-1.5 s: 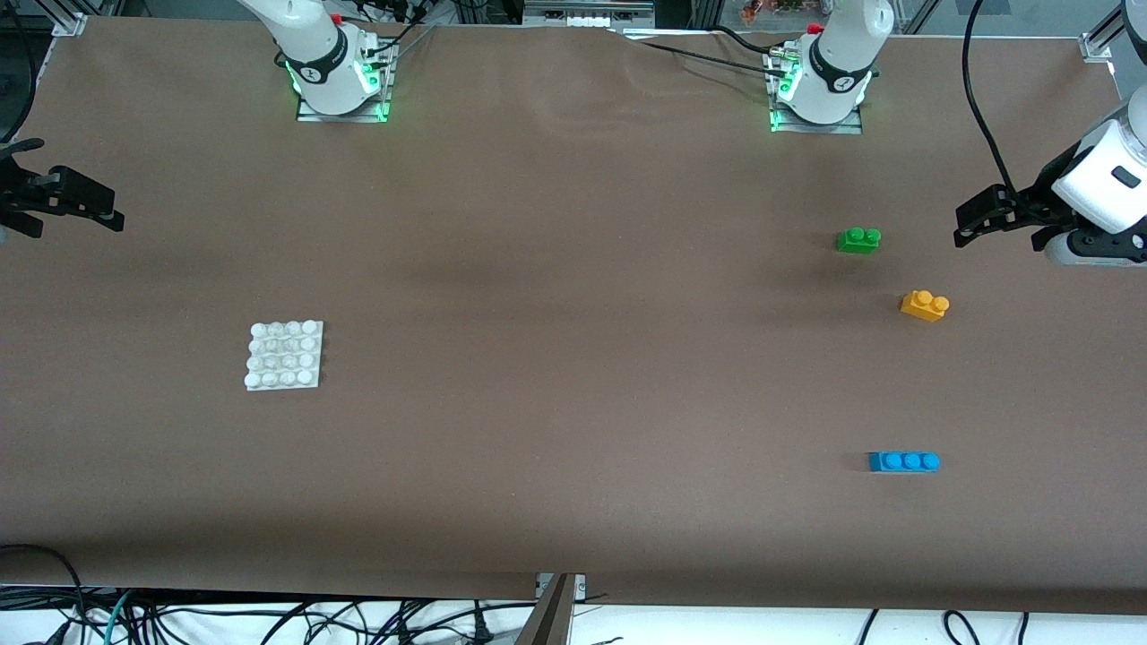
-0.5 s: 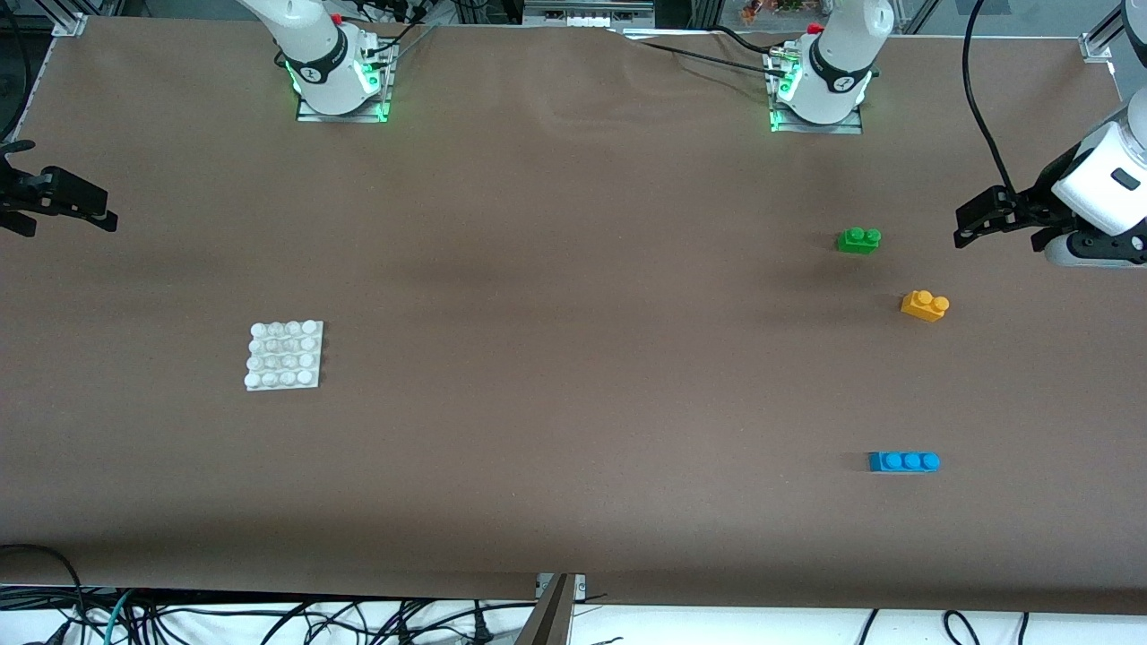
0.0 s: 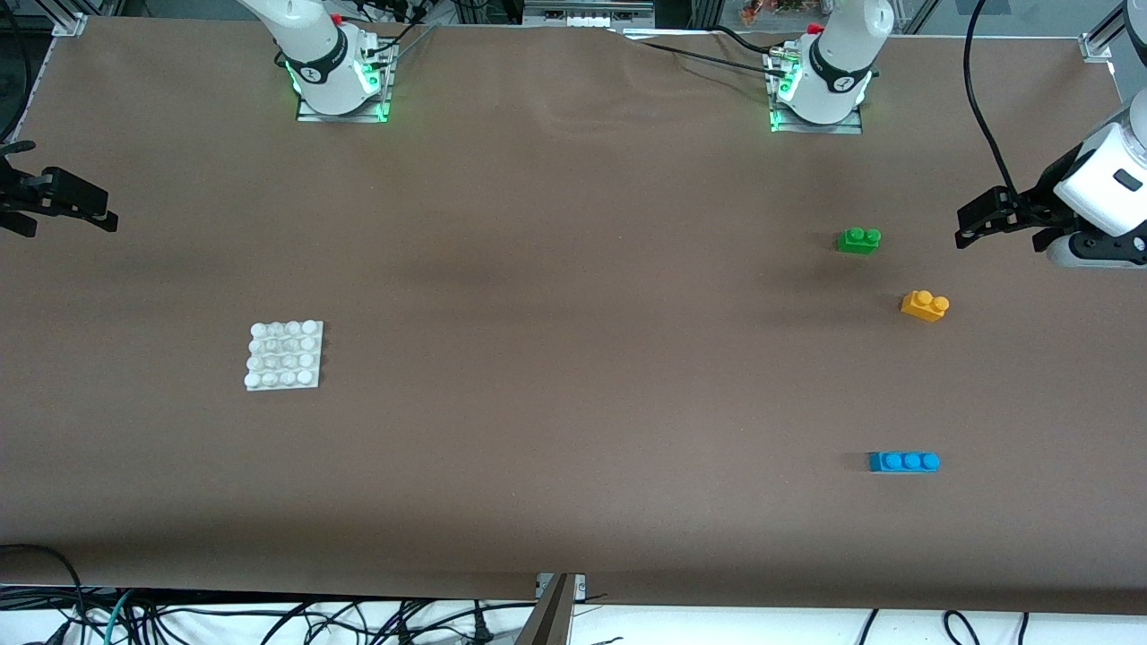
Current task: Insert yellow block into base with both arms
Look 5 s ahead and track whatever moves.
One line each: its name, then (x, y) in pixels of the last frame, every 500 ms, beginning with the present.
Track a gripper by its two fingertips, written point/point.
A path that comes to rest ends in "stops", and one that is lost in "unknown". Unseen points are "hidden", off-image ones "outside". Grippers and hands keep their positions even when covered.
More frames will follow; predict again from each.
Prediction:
robot's right gripper: (37, 229)/(112, 225) (38, 229)/(113, 225) (38, 229)/(113, 225) (38, 229)/(113, 225) (38, 229)/(113, 225) (54, 242)/(126, 238) (98, 295)/(161, 295) (161, 343)/(215, 342) (202, 362)/(254, 360) (231, 364)/(281, 361) (233, 364)/(282, 362)

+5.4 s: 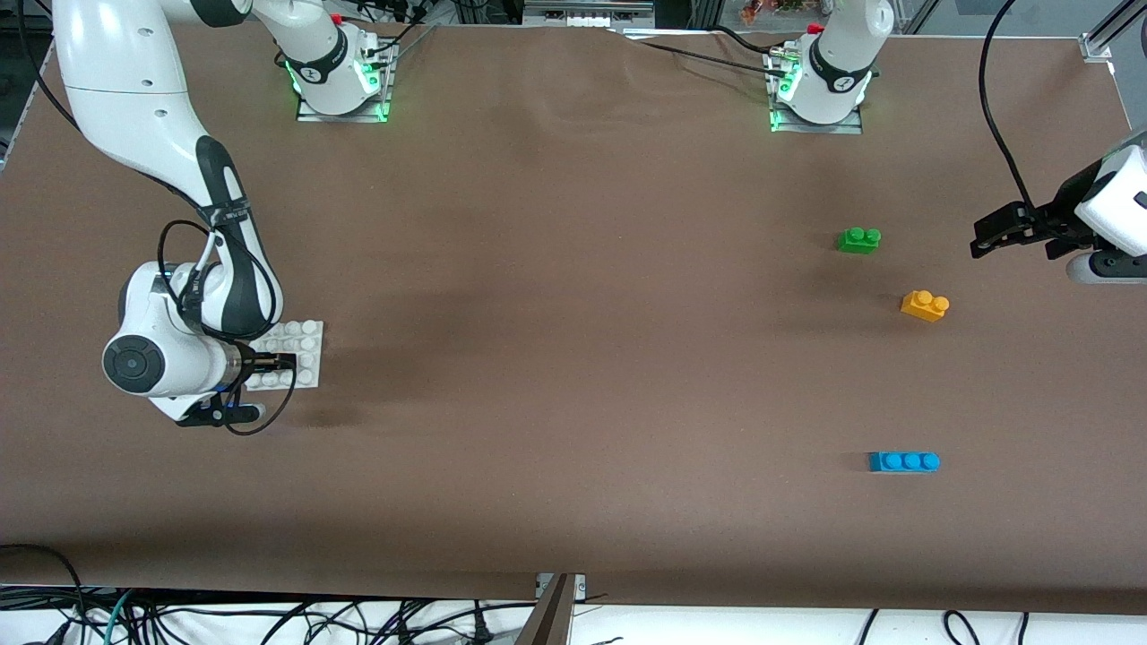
white studded base plate: (285, 355) (285, 355) (289, 355) (316, 357) (376, 355) (449, 344) (502, 337) (550, 332) (574, 318) stops
robot's right gripper: (237, 364)/(286, 362) (240, 364)/(289, 362) (248, 362)/(296, 360) (276, 364)/(323, 362) (337, 367)/(384, 367) (414, 353)/(460, 351) (464, 345)/(510, 347) (516, 336)/(561, 339) (551, 326)/(596, 326) (553, 325)/(598, 325) (537, 331)/(587, 327)

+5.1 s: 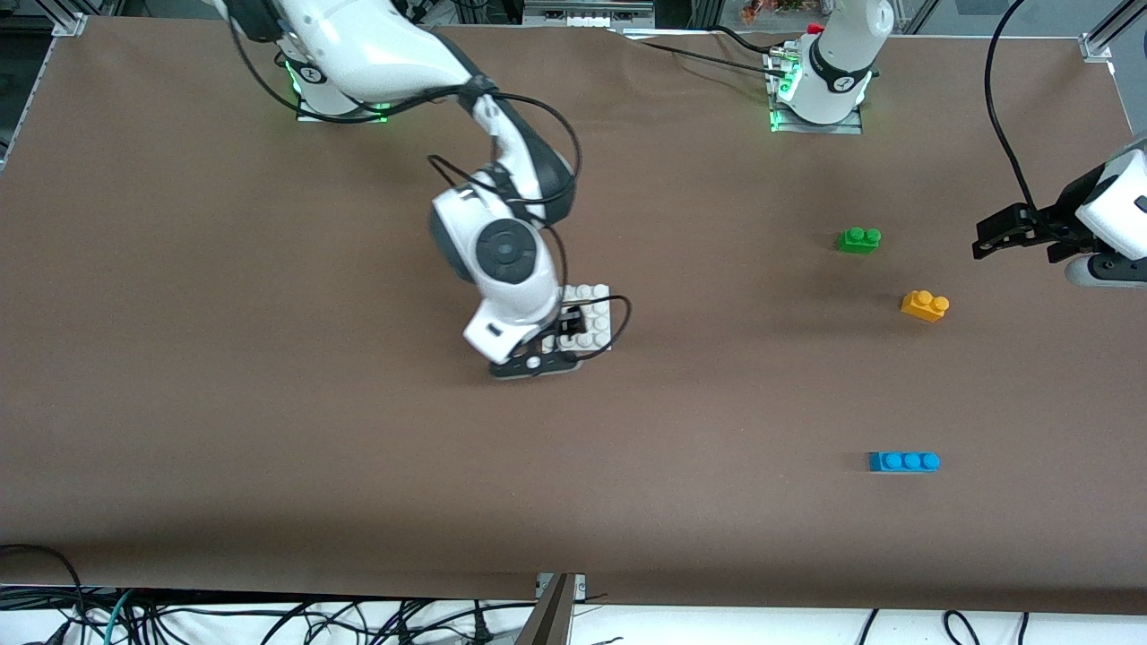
robot's left gripper: (978, 252)/(1047, 254) (975, 253)/(1044, 255) (975, 252)/(1043, 255) (976, 252)/(1044, 255) (983, 251)/(1052, 253) (983, 251)/(1052, 252) (983, 250)/(1052, 252) (978, 249)/(1046, 251) (964, 251)/(1030, 253) (987, 266)/(1047, 275) (960, 276)/(1012, 292)
robot's right gripper: (515, 340)/(567, 335) (367, 356)/(429, 350) (217, 340)/(287, 339) (91, 286)/(165, 292) (47, 257)/(129, 261) (10, 237)/(94, 241) (27, 231)/(107, 233) (64, 239)/(136, 237) (77, 247)/(148, 245) stops

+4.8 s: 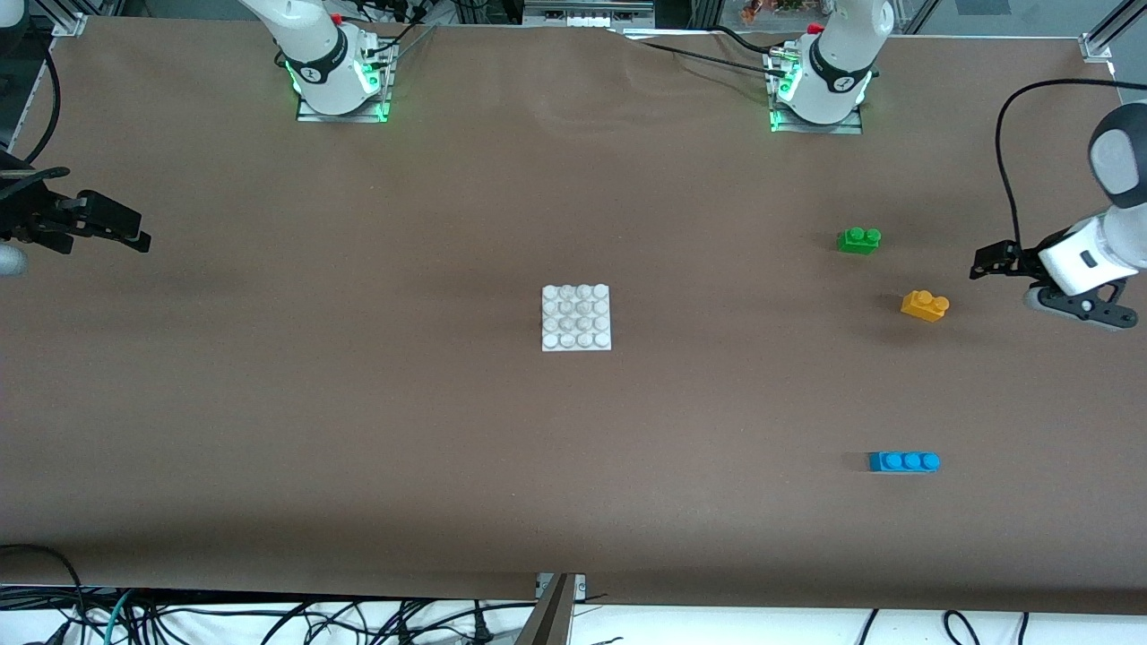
yellow block: (925, 306) (925, 306) (925, 306) (925, 306) (925, 306) (925, 306) (925, 306) (928, 304) (905, 298) (756, 286) hidden
robot's left gripper: (976, 274)/(1031, 289) (936, 280)/(984, 294) (924, 290)/(970, 303) (914, 295)/(959, 308) (912, 294)/(956, 305) (914, 294)/(954, 304) (916, 296)/(948, 304) (919, 296)/(949, 303) (899, 287)/(932, 292) (739, 276)/(773, 277) (608, 282)/(640, 277)
robot's right gripper: (73, 246)/(144, 245) (73, 246)/(144, 245) (74, 247)/(145, 245) (74, 247)/(145, 246) (75, 248)/(146, 246) (75, 248)/(146, 246) (73, 248)/(145, 246) (74, 248)/(145, 247) (73, 252)/(144, 251) (76, 253)/(150, 252) (114, 259)/(193, 252)

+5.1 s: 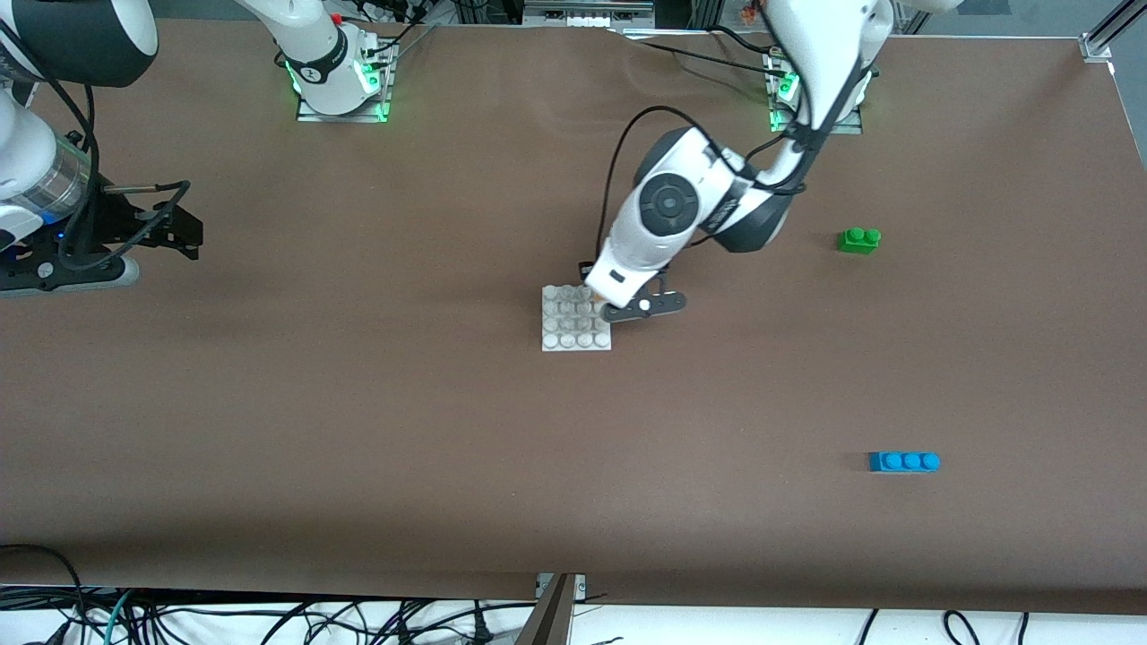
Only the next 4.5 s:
robot's left gripper: (598, 282)/(630, 277) (571, 305)/(602, 298) (558, 297)/(588, 291) (560, 298)/(590, 292) (561, 299)/(593, 292) (571, 309)/(619, 297) (690, 297)/(747, 287) (850, 229)/(917, 225) (905, 214)/(974, 213) (918, 216)/(987, 215)
robot's right gripper: (112, 259)/(191, 253) (109, 259)/(189, 253) (108, 258)/(187, 253) (104, 259)/(184, 253) (100, 259)/(180, 254) (100, 260)/(180, 255) (100, 261)/(180, 256) (96, 261)/(176, 256) (91, 260)/(170, 257) (87, 260)/(166, 257)

